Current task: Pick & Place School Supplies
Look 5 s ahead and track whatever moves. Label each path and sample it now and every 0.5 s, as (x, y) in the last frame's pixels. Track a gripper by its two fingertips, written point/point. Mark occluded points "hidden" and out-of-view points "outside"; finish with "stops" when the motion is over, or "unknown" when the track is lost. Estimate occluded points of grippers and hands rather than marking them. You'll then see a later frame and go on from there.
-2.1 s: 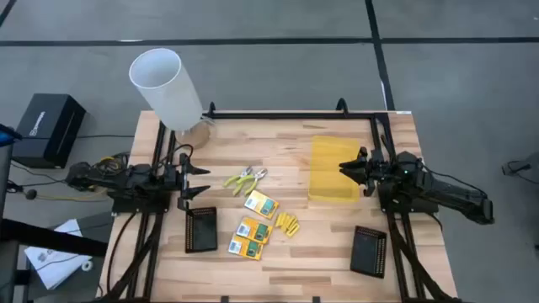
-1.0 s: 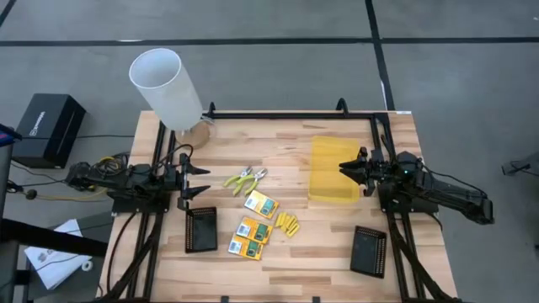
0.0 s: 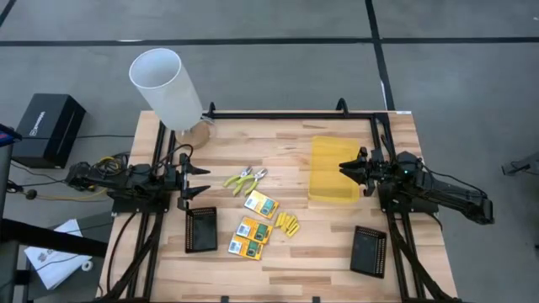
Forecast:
robot's left gripper: (211, 173)/(211, 186) (211, 173)/(211, 186) (211, 173)/(211, 186) (211, 173)/(211, 186) (210, 171)/(209, 184) (209, 168)/(209, 181) (211, 165)/(213, 177) (220, 178)/(220, 179) (226, 187)/(226, 187) (230, 191)/(230, 191) (230, 192)/(230, 192)
robot's right gripper: (339, 170)/(339, 165) (339, 170)/(339, 165) (339, 170)/(339, 165) (341, 167)/(341, 162) (346, 162)/(346, 157) (346, 163)/(346, 157) (348, 164)/(348, 158) (340, 160)/(340, 155) (318, 162)/(320, 157) (281, 169)/(281, 163) (273, 186)/(272, 181)

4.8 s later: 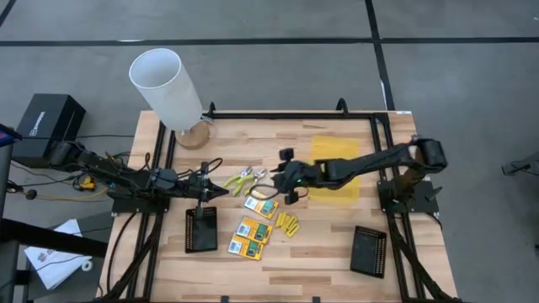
yellow crayon box: (262, 204) (262, 204) (262, 204) (262, 204) (262, 204) (261, 201) (269, 199) (302, 162) hidden hidden hidden
robot's right gripper: (271, 177)/(270, 172) (280, 194)/(278, 189) (282, 203)/(280, 195) (279, 209)/(276, 202) (275, 210)/(272, 203) (273, 204)/(273, 204) (275, 195)/(275, 195) (308, 163)/(308, 163) (338, 159)/(338, 159) (339, 161)/(339, 159) (330, 165)/(333, 154)

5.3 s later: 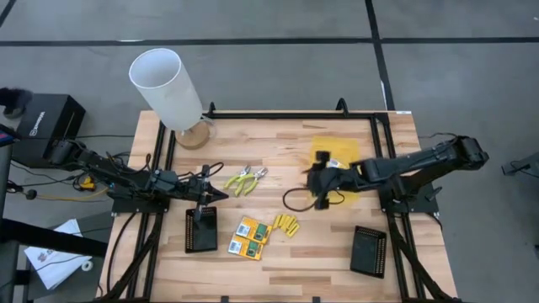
yellow crayon box: (253, 230) (253, 230) (253, 230) (253, 230) (253, 229) (253, 224) (251, 219) (243, 226) (229, 224) (223, 216) (223, 216)
robot's right gripper: (301, 185)/(301, 174) (282, 222)/(280, 215) (273, 238)/(269, 229) (269, 239)/(266, 231) (269, 240)/(265, 232) (261, 228)/(260, 226) (258, 226)/(258, 226) (246, 227)/(246, 227) (236, 225)/(236, 225) (232, 218)/(232, 218) (233, 218)/(233, 218)

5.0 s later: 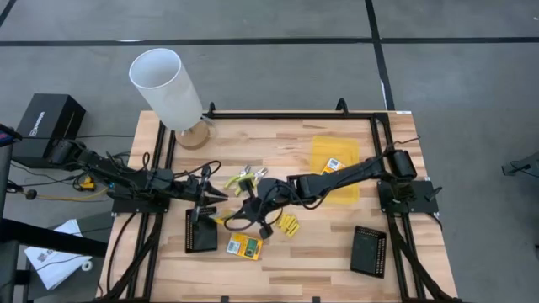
yellow crayon box: (223, 216) (229, 210) (230, 194) (228, 195) (226, 193) (227, 189) (225, 201) (222, 213) (231, 200) (248, 173) (299, 166)
robot's left gripper: (229, 197)/(228, 200) (230, 190)/(226, 206) (229, 191)/(225, 206) (229, 187)/(227, 199) (228, 191)/(228, 192) (229, 186)/(229, 188) (225, 205)/(225, 206) (216, 221)/(216, 223) (225, 199)/(225, 201) (249, 175)/(249, 177) (297, 166)/(297, 168)
robot's right gripper: (233, 218)/(233, 218) (236, 210)/(236, 210) (234, 193)/(234, 193) (234, 194)/(234, 194) (234, 195)/(234, 194) (236, 201)/(234, 188) (248, 178)/(246, 165) (250, 176)/(249, 164) (265, 169)/(264, 157) (303, 156)/(306, 143) (315, 165)/(317, 153)

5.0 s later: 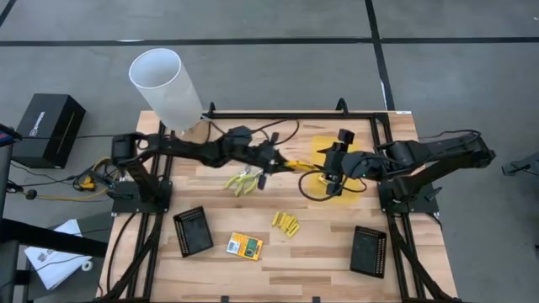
yellow crayon box: (299, 166) (304, 162) (305, 154) (307, 161) (308, 163) (314, 157) (338, 149) (337, 155) (329, 157) (323, 158) (322, 158)
robot's left gripper: (297, 166)/(297, 168) (301, 163)/(300, 165) (299, 154)/(299, 156) (303, 165)/(303, 166) (303, 165)/(303, 166) (304, 159)/(303, 165) (303, 152)/(301, 160) (303, 154)/(302, 162) (303, 154)/(302, 162) (302, 154)/(301, 162) (283, 174)/(282, 181)
robot's right gripper: (315, 165)/(317, 153) (318, 172)/(320, 159) (323, 172)/(326, 159) (312, 173)/(315, 159) (312, 166)/(313, 164) (316, 158)/(316, 157) (345, 150)/(345, 149) (344, 158)/(344, 157) (340, 158)/(345, 149) (339, 161)/(344, 151) (328, 170)/(331, 160)

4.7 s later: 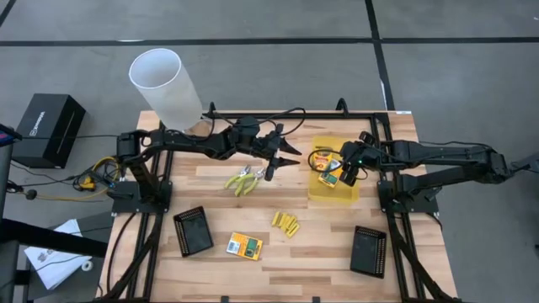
robot's left gripper: (301, 156)/(299, 163) (268, 175)/(267, 182) (242, 198)/(242, 206) (242, 207)/(241, 216) (238, 221)/(237, 230) (235, 225)/(234, 235) stops
robot's right gripper: (339, 161)/(344, 152) (321, 176)/(324, 167) (311, 183)/(313, 173) (300, 208)/(300, 198) (281, 236)/(281, 227) (265, 256)/(265, 245) (266, 247)/(264, 237) (264, 251)/(261, 242) (262, 253)/(259, 244) (262, 253)/(259, 243) (257, 256)/(255, 247)

